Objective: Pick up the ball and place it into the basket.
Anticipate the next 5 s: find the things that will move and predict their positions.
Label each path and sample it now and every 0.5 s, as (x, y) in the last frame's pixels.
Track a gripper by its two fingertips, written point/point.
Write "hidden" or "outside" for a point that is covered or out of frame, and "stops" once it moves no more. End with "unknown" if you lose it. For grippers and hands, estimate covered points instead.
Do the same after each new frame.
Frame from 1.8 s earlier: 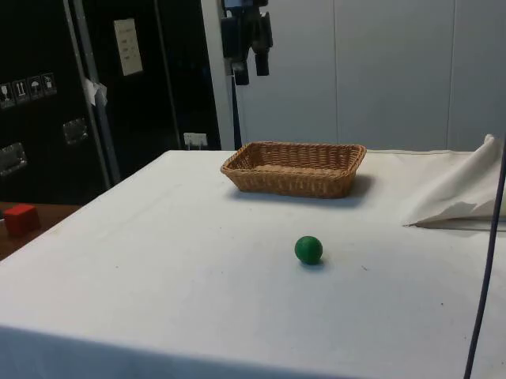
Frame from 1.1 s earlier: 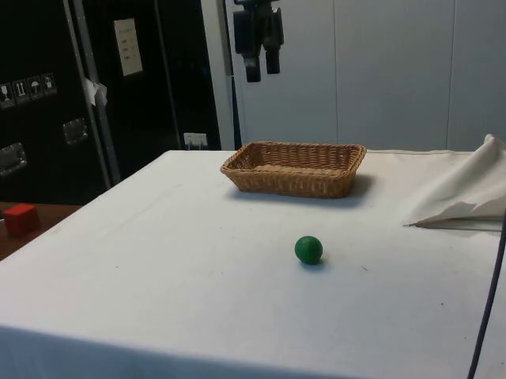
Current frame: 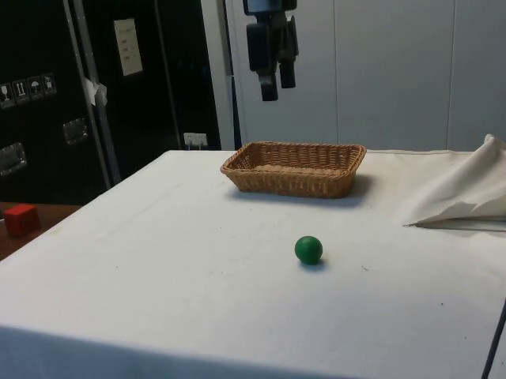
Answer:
green ball: (308, 249) (308, 249) (308, 249) (308, 249) (308, 249) (308, 249) (309, 249) (310, 248) (312, 248) (309, 231) (304, 205)
black two-finger gripper: (270, 99)/(289, 86) (285, 122)/(301, 106) (299, 150)/(314, 133) (299, 186)/(314, 166) (300, 219)/(315, 195) (303, 245)/(317, 217) (305, 253)/(317, 228) (307, 257)/(318, 236) (309, 259)/(317, 243) (307, 243)/(313, 229) (301, 218)/(308, 203)

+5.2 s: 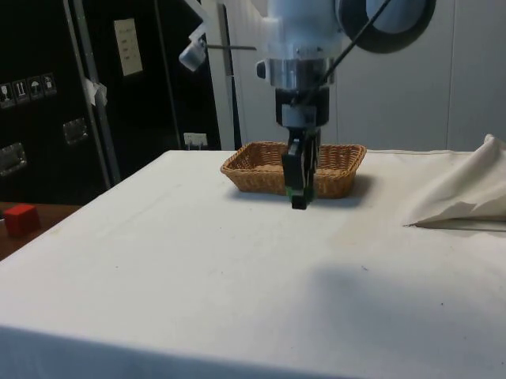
green ball: (301, 193) (296, 166) (285, 141) (277, 135) (269, 130) (265, 130) (269, 136) (276, 142) (284, 152) (289, 159) (294, 166)
black two-finger gripper: (299, 206)/(306, 192) (293, 179)/(300, 166) (281, 152)/(289, 140) (274, 146)/(281, 135) (266, 140)/(274, 129) (262, 141)/(270, 130) (266, 146)/(274, 136) (273, 152)/(281, 142) (282, 161)/(289, 152) (287, 168)/(294, 159) (286, 170)/(297, 158)

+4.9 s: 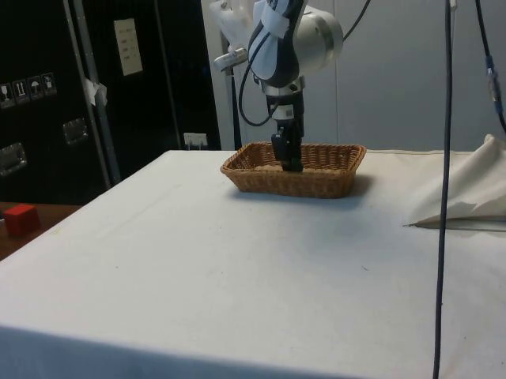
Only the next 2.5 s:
black two-finger gripper: (286, 170)/(296, 159) (284, 170)/(298, 152) (275, 152)/(291, 136) (260, 141)/(277, 126) (246, 130)/(263, 117) (234, 122)/(252, 109)

